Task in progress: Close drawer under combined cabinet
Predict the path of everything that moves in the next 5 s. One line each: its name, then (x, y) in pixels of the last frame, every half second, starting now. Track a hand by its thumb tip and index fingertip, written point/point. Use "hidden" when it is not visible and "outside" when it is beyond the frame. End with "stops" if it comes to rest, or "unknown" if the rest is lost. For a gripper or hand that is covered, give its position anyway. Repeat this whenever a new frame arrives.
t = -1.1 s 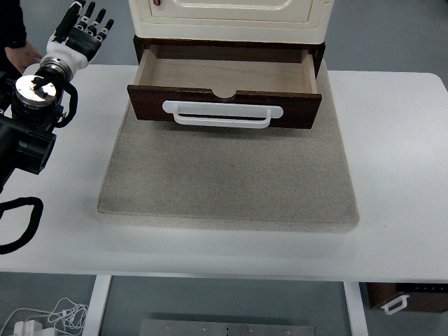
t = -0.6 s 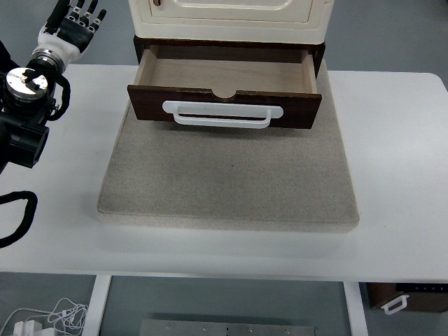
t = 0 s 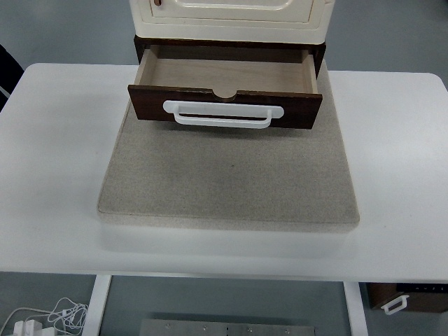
black and white robot hand: outside outside outside (251, 88)/(306, 9) (227, 186)/(286, 127) (199, 224)/(250, 184) (198, 211)/(243, 173) (199, 194)/(238, 158) (199, 177)/(233, 143) (206, 166)/(237, 131) (214, 156)/(241, 120)

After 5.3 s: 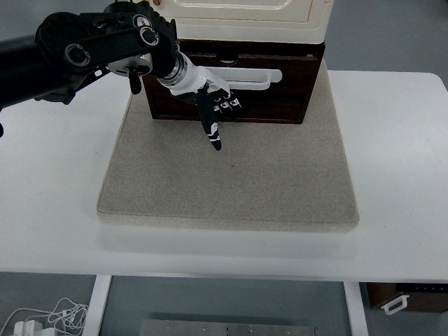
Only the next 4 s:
black and white robot hand: (218, 149)/(243, 113) (222, 147)/(247, 111) (226, 145)/(252, 108) (263, 120)/(294, 79) outside outside outside outside outside

